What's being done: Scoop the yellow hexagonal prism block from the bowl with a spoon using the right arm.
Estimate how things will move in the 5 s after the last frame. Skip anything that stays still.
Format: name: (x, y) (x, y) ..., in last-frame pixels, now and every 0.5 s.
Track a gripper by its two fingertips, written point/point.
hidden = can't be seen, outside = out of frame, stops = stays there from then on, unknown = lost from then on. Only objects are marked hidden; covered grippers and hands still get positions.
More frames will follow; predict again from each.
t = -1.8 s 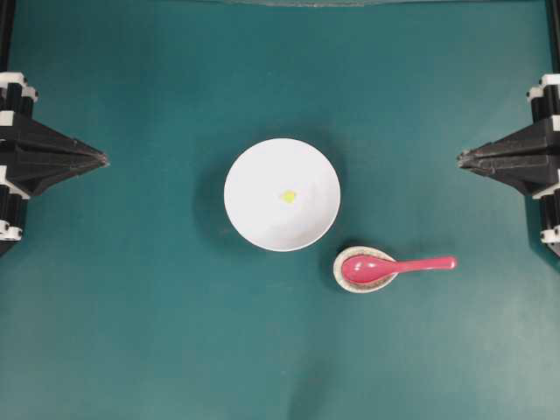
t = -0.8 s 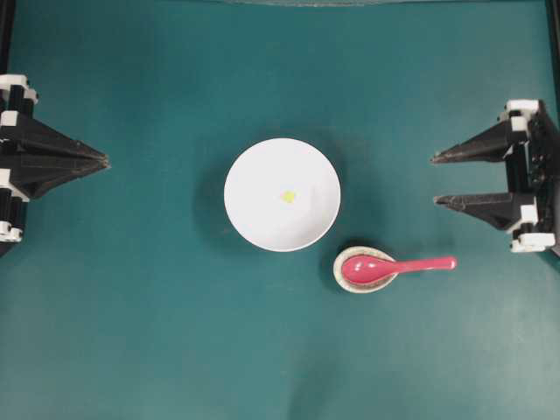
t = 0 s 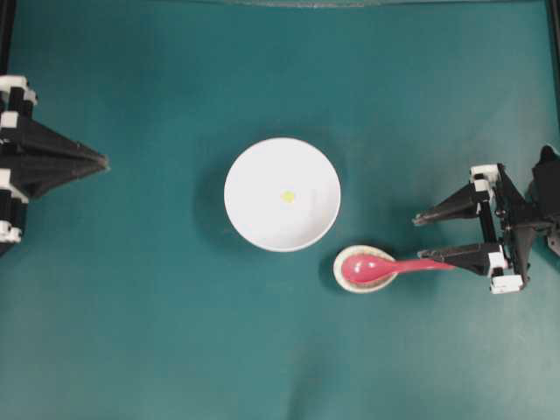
pink spoon: (394, 268) (394, 268) (394, 268) (394, 268) (392, 268) (377, 238) (355, 208) (335, 191) (325, 191) (322, 187) (318, 188)
robot's right gripper: (433, 262)/(424, 209) (425, 286)/(418, 234) (425, 288)/(418, 237) (425, 286)/(419, 241) (423, 279)/(419, 249) (416, 257)/(413, 226) (379, 217)/(379, 185) (357, 193)/(360, 164) (347, 197)/(350, 170) (343, 189)/(348, 163) (336, 194)/(341, 167)

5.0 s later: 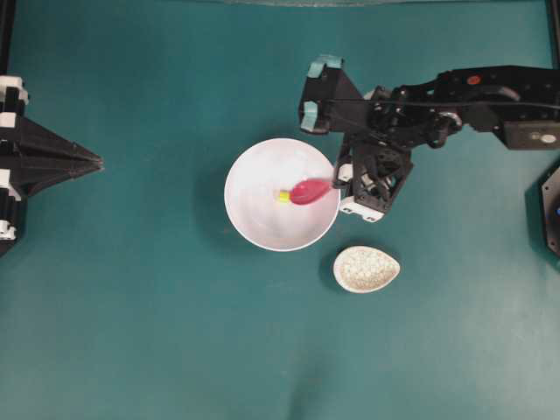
pink spoon: (318, 188) (302, 196) (289, 197) (289, 195) (290, 194) (291, 185) (296, 178) (335, 192) (338, 192) (327, 187) (321, 189)
yellow hexagonal block: (283, 197) (268, 195) (258, 187) (260, 180) (264, 178) (272, 188) (280, 197) stops
robot's right gripper: (336, 194)/(341, 167) (320, 205)/(325, 179) (306, 200)/(311, 173) (311, 200)/(316, 174) (311, 200)/(317, 174) (305, 180)/(310, 151) (323, 186)/(328, 156) (365, 200)/(368, 171) (379, 190)/(385, 161) (354, 189)/(362, 160) (348, 196)/(356, 168)

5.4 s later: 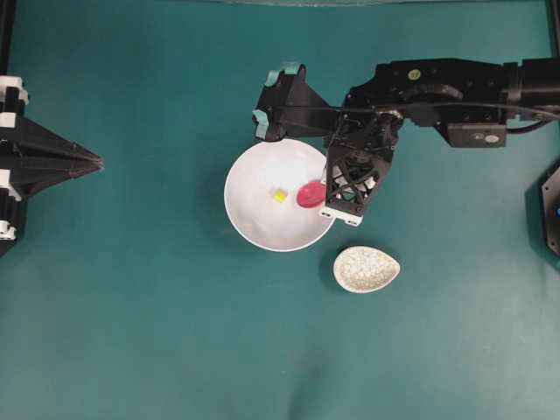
pink spoon: (318, 192) (308, 193) (297, 194) (286, 195) (276, 193) (276, 192) (276, 192) (284, 189) (286, 174) (303, 172) (338, 215)
yellow hexagonal block: (280, 196) (271, 196) (263, 195) (252, 195) (245, 193) (263, 194) (258, 196) (287, 220) (281, 211) (284, 203) (284, 203)
robot's right gripper: (342, 199)/(350, 172) (335, 200)/(343, 173) (322, 203)/(330, 176) (305, 200)/(312, 173) (298, 200)/(305, 174) (301, 202)/(309, 177) (301, 202)/(309, 177) (309, 189)/(314, 170) (313, 174)/(318, 155) (331, 172)/(336, 152) (369, 218)/(374, 198)

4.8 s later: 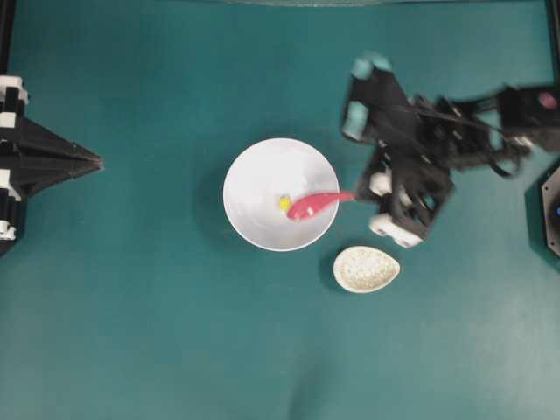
pink spoon: (326, 200) (361, 243) (383, 256) (388, 260) (388, 260) (391, 266) stops
robot's right gripper: (356, 201)/(361, 180) (393, 245)/(398, 227) (414, 260)/(418, 243) (419, 264)/(423, 248) (419, 266)/(424, 247) (423, 275)/(433, 239) (424, 273)/(425, 227) (414, 290)/(406, 243) (426, 278)/(416, 234) (417, 284)/(410, 239) (416, 289)/(410, 244)

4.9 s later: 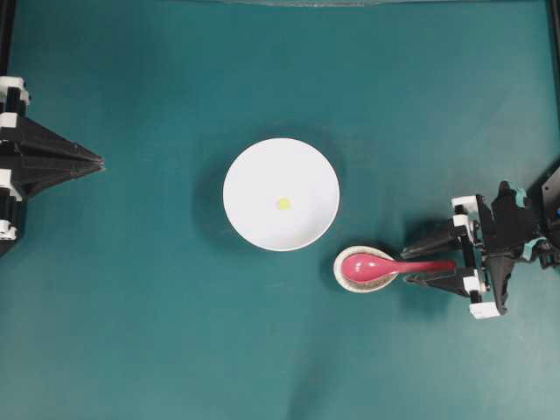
pink spoon: (393, 268) (393, 268) (392, 268) (389, 256) (376, 215) (357, 179) (338, 173) (324, 181) (323, 192) (311, 200) (292, 196)
yellow hexagonal block: (284, 203) (284, 203) (284, 203) (284, 203) (284, 203) (284, 203) (284, 203) (284, 203) (284, 203) (279, 202) (259, 192)
robot's right gripper: (416, 288)/(410, 243) (416, 290)/(409, 245) (415, 282)/(411, 252) (414, 272)/(410, 240) (403, 229)/(401, 195) (389, 181)/(391, 148) (361, 181)/(363, 150) (340, 184)/(343, 154) (338, 198)/(340, 169) (327, 208)/(329, 179) (310, 203)/(313, 175)

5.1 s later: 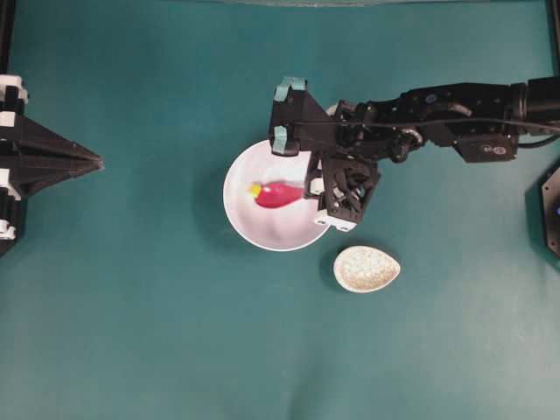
pink spoon: (288, 194) (275, 187) (270, 183) (274, 176) (284, 162) (288, 155) (290, 154) (292, 153) (293, 150) stops
yellow hexagonal block: (255, 190) (250, 184) (252, 182) (255, 176) (261, 163) (265, 156) (266, 155) (268, 154) stops
robot's right gripper: (307, 202)/(310, 173) (294, 197)/(298, 169) (293, 196)/(297, 168) (295, 186)/(298, 155) (311, 173)/(313, 139) (317, 165)/(319, 130) (318, 164)/(320, 129) (318, 163)/(321, 129) (325, 159)/(327, 123) stops

